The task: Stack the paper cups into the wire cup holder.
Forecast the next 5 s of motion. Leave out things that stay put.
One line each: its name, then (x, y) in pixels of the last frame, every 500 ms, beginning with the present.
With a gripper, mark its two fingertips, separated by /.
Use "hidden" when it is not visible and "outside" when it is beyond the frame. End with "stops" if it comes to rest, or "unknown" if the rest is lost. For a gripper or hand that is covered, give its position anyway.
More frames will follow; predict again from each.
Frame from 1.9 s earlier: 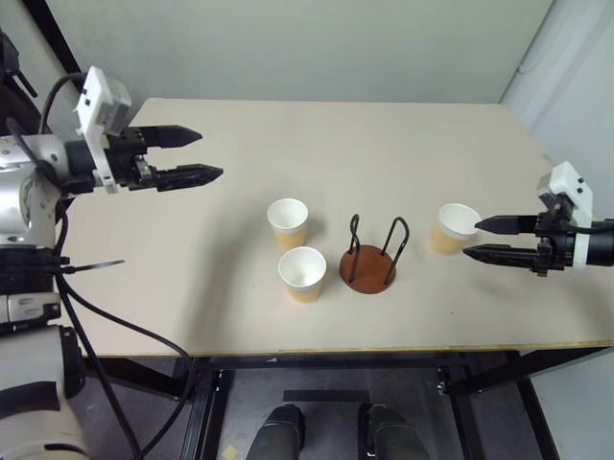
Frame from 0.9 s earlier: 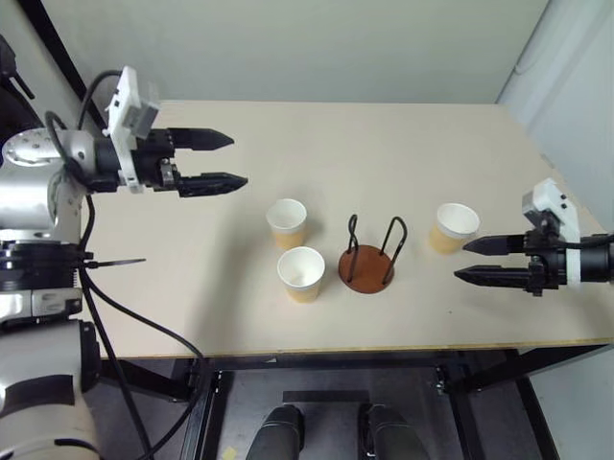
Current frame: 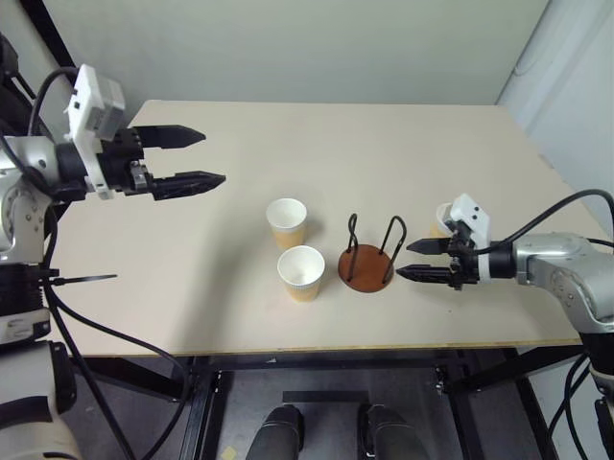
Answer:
wire cup holder with wooden base: (372, 255) (375, 248) (373, 243) (378, 238) stops
tan and white paper cup: (454, 229) (454, 229) (454, 229) (452, 228) (451, 227) (450, 227) (451, 227) (449, 227) (457, 203) (443, 162) (397, 178)
left gripper: (206, 137)/(226, 177) (206, 137)/(226, 177) (206, 136)/(226, 176) (207, 136)/(227, 176) (208, 136)/(228, 176) (209, 137)/(228, 176) (218, 142)/(234, 182) stops
right gripper: (406, 247)/(395, 271) (386, 252)/(383, 259) (380, 250)/(378, 253) (389, 241)/(387, 245) (407, 242)/(404, 258) (432, 249)/(428, 282) (447, 214)/(440, 256) (444, 216)/(441, 255) (457, 202)/(452, 228) (453, 169)/(440, 186) (408, 186)/(399, 202)

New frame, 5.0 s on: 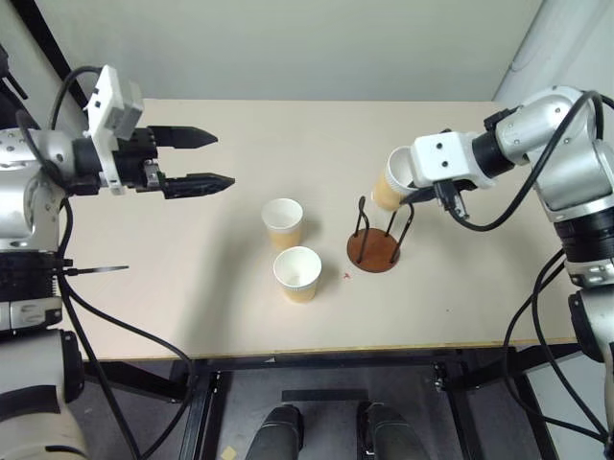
wire cup holder with wooden base: (378, 236) (378, 234) (379, 235) (376, 234) (379, 235) (380, 235) (380, 235) (382, 235) (385, 235) (394, 237) (399, 237)
tan and white paper cup: (397, 178) (388, 203) (382, 226) (378, 230) (380, 231) (381, 231) (381, 231) (384, 231) (386, 232) (395, 233) (400, 233)
tan and white paper cup: (297, 273) (297, 273) (297, 273) (294, 273) (297, 273) (296, 273) (294, 273) (297, 244) (343, 168) (384, 158) (401, 175)
tan and white paper cup: (282, 223) (282, 223) (282, 223) (280, 223) (282, 223) (283, 223) (284, 223) (286, 223) (288, 224) (296, 224) (301, 223)
left gripper: (219, 140)/(235, 180) (218, 142)/(235, 182) (231, 179)/(238, 226) (266, 202)/(259, 254) (284, 244)/(262, 293) (287, 265)/(270, 298) (286, 280)/(281, 294) (290, 251)/(291, 259) (333, 166)/(338, 180) (377, 154)/(381, 170) (397, 172)/(399, 187)
right gripper: (408, 186)/(399, 202) (393, 201)/(394, 219) (382, 176)/(383, 199) (409, 194)/(409, 237) (418, 211)/(417, 260) (421, 212)/(419, 261) (424, 209)/(421, 257) (430, 205)/(426, 251) (442, 203)/(436, 244) (446, 212)/(439, 251) (449, 220)/(440, 259)

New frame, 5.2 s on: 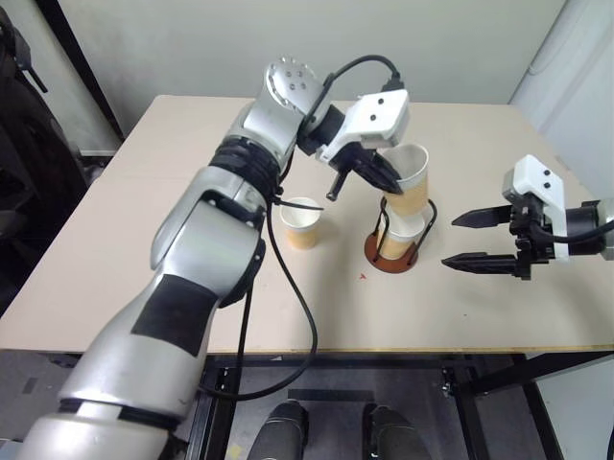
tan and white paper cup: (405, 180) (403, 196) (410, 205) (403, 222) (401, 225) (398, 224) (395, 223) (397, 223) stops
tan and white paper cup: (301, 222) (302, 223) (305, 223) (304, 223) (302, 223) (300, 222) (297, 223) (301, 217) (320, 185) (339, 153) (381, 141)
left gripper: (401, 178)/(403, 193) (399, 195)/(400, 209) (405, 206)/(395, 224) (372, 152)/(365, 194) (326, 118)/(322, 172) (280, 185)/(269, 229) (292, 202)/(277, 244) (298, 204)/(284, 241) (313, 176)/(306, 202) (328, 148)/(328, 163) (367, 135)/(371, 147)
right gripper: (451, 222)/(441, 261) (448, 223)/(439, 263) (452, 225)/(440, 264) (442, 210)/(432, 252) (430, 192)/(422, 238) (421, 188)/(418, 236) (415, 191)/(414, 240) (417, 193)/(415, 240) (422, 193)/(420, 238) (428, 192)/(424, 236) (444, 190)/(438, 233)

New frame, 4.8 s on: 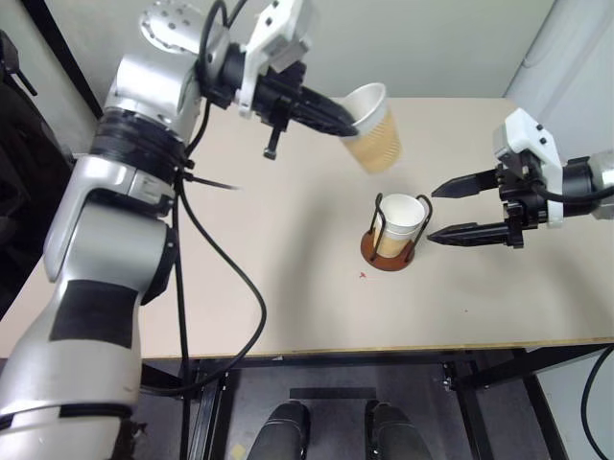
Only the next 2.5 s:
tan and white paper cup: (370, 127) (398, 162) (408, 182) (407, 191) (404, 203) (401, 215)
left gripper: (354, 121)/(359, 133) (388, 156)/(390, 168) (400, 177)/(401, 188) (379, 167)/(383, 179) (328, 128)/(339, 147) (276, 89)/(295, 115)
right gripper: (431, 195)/(427, 237) (464, 184)/(455, 226) (489, 173)/(475, 215) (496, 165)/(479, 206) (491, 160)/(473, 198) (486, 154)/(467, 190)

